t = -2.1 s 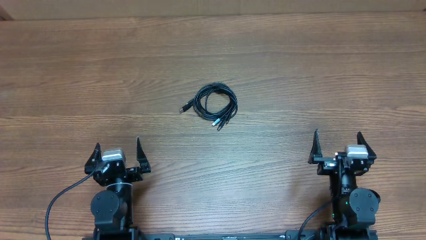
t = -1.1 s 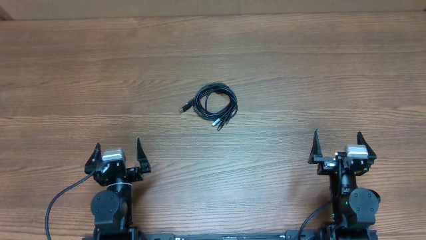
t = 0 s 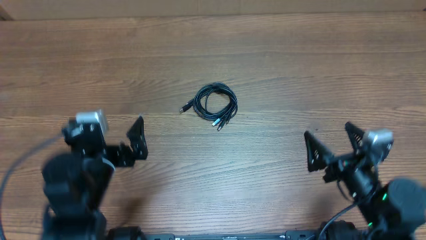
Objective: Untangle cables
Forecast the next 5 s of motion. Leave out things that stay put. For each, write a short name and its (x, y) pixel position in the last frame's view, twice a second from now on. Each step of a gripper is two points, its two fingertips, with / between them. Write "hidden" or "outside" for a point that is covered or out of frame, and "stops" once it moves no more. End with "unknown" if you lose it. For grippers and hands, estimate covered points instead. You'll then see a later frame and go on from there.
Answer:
black cable with silver plug: (215, 104) (215, 104) (215, 104) (215, 104) (215, 102) (212, 97) (212, 81) (236, 72) (229, 76) (233, 78) (220, 73)
thin black cable with black plugs: (213, 103) (213, 103) (213, 103) (213, 103) (213, 102) (209, 98) (209, 87) (235, 80) (225, 83) (231, 88) (216, 83)
robot's left gripper: (99, 120)/(139, 117) (96, 67)/(142, 70) (162, 73)/(191, 72) (182, 94)/(210, 97) (188, 96)/(203, 97) (197, 98)/(198, 98) (218, 45)/(218, 45) (227, 39)/(227, 39) (238, 39)/(238, 39) (226, 32)/(226, 32) (224, 30)/(224, 30)
robot's right gripper: (308, 132)/(345, 123) (305, 71)/(340, 71) (290, 72)/(320, 75) (294, 79)/(323, 82) (297, 82)/(320, 83) (298, 81)/(321, 83) (299, 77)/(320, 78) (258, 73)/(272, 61) (241, 82)/(258, 61) (237, 81)/(252, 57) (213, 92)/(219, 71)

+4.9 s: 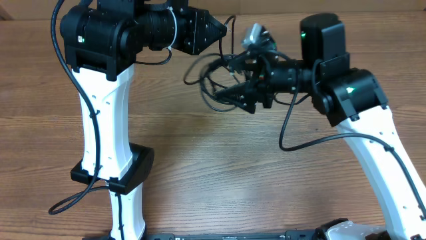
black cable with silver plug: (220, 72) (220, 76) (224, 78) (226, 72) (235, 75) (237, 79) (287, 72) (286, 84) (316, 82) (306, 84) (302, 96)
thin black cable with black plugs: (216, 81) (216, 86) (222, 87) (224, 81) (233, 85) (234, 91) (281, 86) (274, 104) (312, 105) (296, 105) (296, 113)
robot's left gripper: (224, 30)/(224, 30) (224, 31)/(224, 31) (224, 30)/(224, 30) (226, 20)/(226, 20) (230, 18)/(230, 18) (207, 16)/(222, 18) (178, 17)/(215, 36) (224, 42)/(251, 67) (244, 59)/(260, 86) (265, 74)/(275, 96) (271, 89)/(271, 89)
robot's right gripper: (218, 94)/(228, 65) (213, 83)/(213, 83) (210, 89)/(226, 54) (210, 71)/(229, 37) (226, 45)/(236, 32) (245, 32)/(245, 32) (300, 25)/(300, 25) (322, 26)/(322, 26) (334, 33)/(334, 33) stops

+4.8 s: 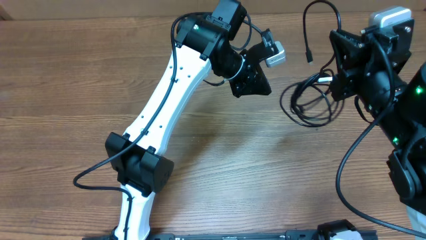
black cable with silver plug: (315, 81) (283, 119) (275, 123) (270, 127) (270, 127) (268, 127) (266, 127) (281, 120) (296, 113) (302, 98) (307, 102)
thin black cable with black plugs: (311, 101) (273, 129) (264, 129) (257, 129) (257, 129) (256, 129) (256, 129) (272, 127) (288, 124) (288, 108) (292, 116)
robot's left gripper: (270, 91)/(270, 91) (267, 81)/(275, 98) (261, 74)/(272, 92) (188, 4)/(221, 21) (162, 11)/(203, 26) (161, 13)/(203, 27) (157, 22)/(199, 35) (152, 22)/(197, 36) (227, 56)/(244, 85) (259, 96)/(257, 123) (283, 84)/(277, 119)
robot's right gripper: (334, 34)/(334, 34) (332, 36)/(338, 34) (327, 45)/(343, 40) (275, 65)/(294, 65) (271, 109)/(288, 114) (259, 127)/(275, 131) (259, 129)/(259, 129) (296, 40)/(296, 40) (310, 47)/(310, 47) (320, 46)/(320, 46) (334, 53)/(334, 53)

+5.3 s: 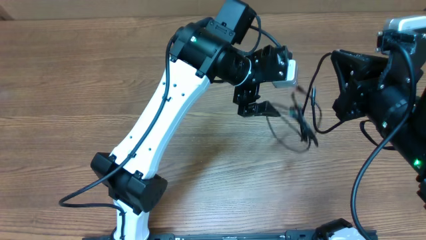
black cable with silver plug: (311, 108) (300, 115) (305, 112) (334, 98) (355, 104) (369, 117) (346, 115) (283, 110) (211, 127) (224, 114) (242, 110)
thin black cable with black plugs: (298, 125) (285, 132) (289, 131) (292, 132) (317, 134) (356, 138) (355, 140) (323, 133) (248, 138) (237, 132) (238, 130)
robot's left gripper: (283, 76)/(279, 114) (284, 91)/(281, 123) (275, 123)/(275, 127) (266, 108)/(266, 128) (256, 96)/(260, 116) (239, 56)/(252, 80) (225, 48)/(242, 69) (133, 28)/(162, 38) (83, 48)/(121, 55) (84, 52)/(122, 58) (84, 53)/(122, 61)
robot's right gripper: (335, 55)/(335, 55) (335, 58)/(335, 58) (347, 51)/(347, 51) (403, 36)/(403, 36) outside outside outside (197, 24)/(197, 24) (107, 55)/(107, 55) (228, 19)/(228, 19) outside/(335, 12)

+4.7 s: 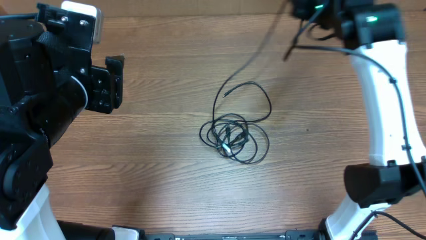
black cable with silver plug: (240, 108) (244, 111) (245, 112) (245, 112) (245, 112) (245, 112) (244, 113) (228, 105) (211, 97) (210, 77) (319, 87)
thin black cable with black plugs: (238, 130) (238, 130) (238, 130) (238, 130) (238, 130) (238, 130) (236, 130) (227, 127) (218, 124) (218, 121) (215, 129)
robot's left gripper: (84, 53)/(122, 60) (84, 54)/(122, 61) (86, 56)/(122, 63) (88, 57)/(124, 64) (88, 57)/(124, 64) (89, 57)/(124, 64) (90, 57)/(124, 64) (90, 56)/(126, 64) (93, 54)/(129, 61) stops
robot's right gripper: outside (262, 17)/(295, 24) (234, 55)/(257, 71) (204, 76)/(225, 90) (198, 99)/(218, 112) (203, 105)/(217, 113) (210, 111)/(210, 111) (204, 72)/(204, 72) (231, 44)/(231, 44) (248, 9)/(248, 9) outside

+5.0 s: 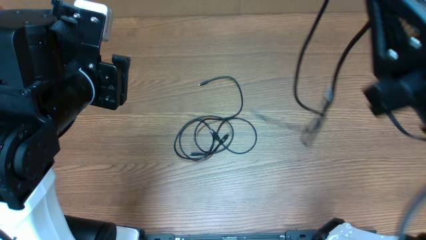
black cable with silver plug: (319, 87) (303, 53) (358, 62) (414, 70) (419, 43) (409, 44) (399, 55) stops
robot's left gripper: (94, 54)/(128, 61) (99, 55)/(131, 62) (100, 55)/(132, 62) (101, 54)/(134, 63) (110, 55)/(140, 65) (111, 55)/(140, 65) (111, 55)/(139, 64) (115, 56)/(142, 65) (117, 56)/(144, 65) (115, 56)/(146, 66) (112, 41)/(144, 51)
robot's right gripper: outside outside outside outside outside outside outside outside outside outside (231, 22)/(260, 25)

